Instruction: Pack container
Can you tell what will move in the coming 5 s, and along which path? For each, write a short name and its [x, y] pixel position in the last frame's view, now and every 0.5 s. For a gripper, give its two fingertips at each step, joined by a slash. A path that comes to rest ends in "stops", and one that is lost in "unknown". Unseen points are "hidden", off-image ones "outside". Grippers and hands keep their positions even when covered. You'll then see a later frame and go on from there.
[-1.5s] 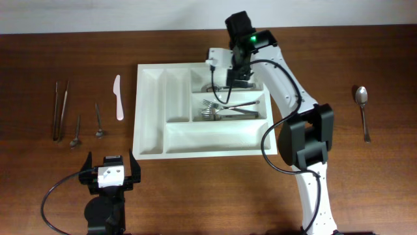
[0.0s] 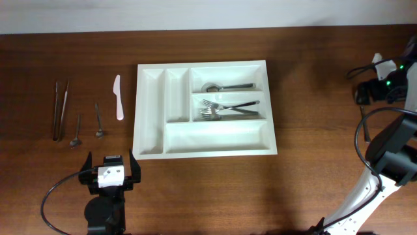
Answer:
robot's right gripper: [358, 102]/[387, 99] [356, 105]/[385, 103] [352, 108]/[381, 106] [350, 111]/[379, 111] [350, 111]/[377, 112] [349, 112]/[377, 113] [349, 112]/[377, 113] [350, 112]/[377, 112] [349, 113]/[376, 114] stops

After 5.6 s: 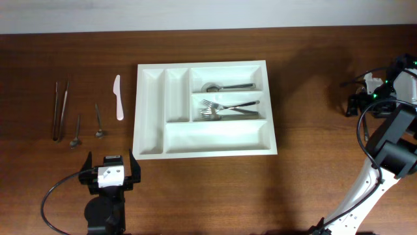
robot's right gripper: [348, 115]/[375, 116] [354, 113]/[370, 114] [358, 113]/[366, 114] [360, 113]/[365, 114] [361, 114]/[364, 114] [362, 113]/[363, 114] [367, 98]/[369, 98] [365, 85]/[374, 84] [356, 107]/[365, 107] [356, 106]/[365, 106] [360, 107]/[369, 107]

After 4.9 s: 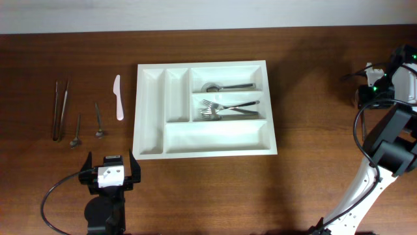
large metal spoon: [362, 112] [362, 112] [362, 112] [361, 111] [351, 94] [309, 70] [242, 70] [238, 72] [234, 74] [232, 80] [231, 84]
robot's right gripper: [359, 107]/[368, 107] [357, 110]/[367, 110] [358, 111]/[364, 111] [361, 111]/[361, 111] [357, 88]/[357, 88] [295, 61]/[295, 61] [242, 71]/[242, 71] [232, 72]/[232, 72] [227, 74]/[227, 74] [225, 79]/[226, 76] [224, 87]/[227, 60]

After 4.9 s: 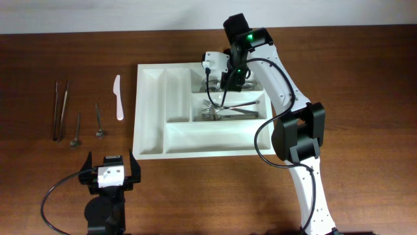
robot's left gripper: [92, 153]/[128, 150] [92, 153]/[128, 150] [92, 153]/[128, 150] [92, 153]/[128, 150] [96, 152]/[132, 151] [43, 159]/[86, 146] [54, 134]/[89, 122] [41, 129]/[77, 123] [33, 115]/[70, 111] [43, 117]/[77, 113] [52, 122]/[83, 117]
robot's right gripper: [224, 90]/[227, 65] [266, 51]/[291, 32] [347, 63]/[381, 66] [368, 66]/[399, 77] stops

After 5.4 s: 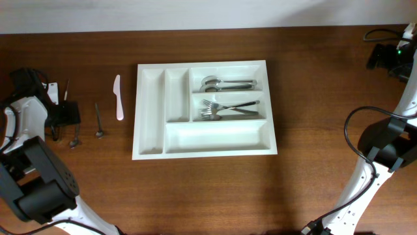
small metal teaspoon: [76, 133] [76, 133] [78, 135] [86, 136] [95, 134] stops
robot's left gripper: [43, 125]/[75, 119] [40, 133]/[72, 128] [42, 128]/[73, 124] [44, 124]/[74, 121] [39, 115]/[70, 112] [45, 116]/[75, 114] [44, 111]/[74, 108] [42, 115]/[73, 111] [47, 116]/[75, 111] [43, 115]/[72, 112] [50, 121]/[77, 117]

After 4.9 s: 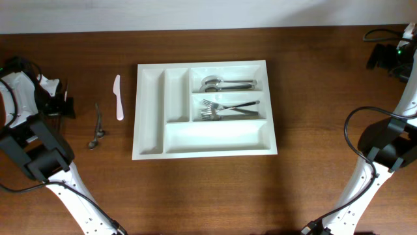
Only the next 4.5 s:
long metal tongs: [60, 111] [60, 111] [61, 111] [60, 110] [60, 110] [63, 90] [133, 75] [186, 72] [208, 85] [208, 109]
robot's left gripper: [49, 120]/[76, 117] [51, 120]/[76, 117] [59, 117]/[69, 116] [62, 117]/[65, 116] [63, 119]/[66, 119] [68, 93]/[71, 93] [139, 80]/[141, 82] [184, 75]/[186, 78] [214, 89]/[215, 92] [201, 117]/[203, 120]

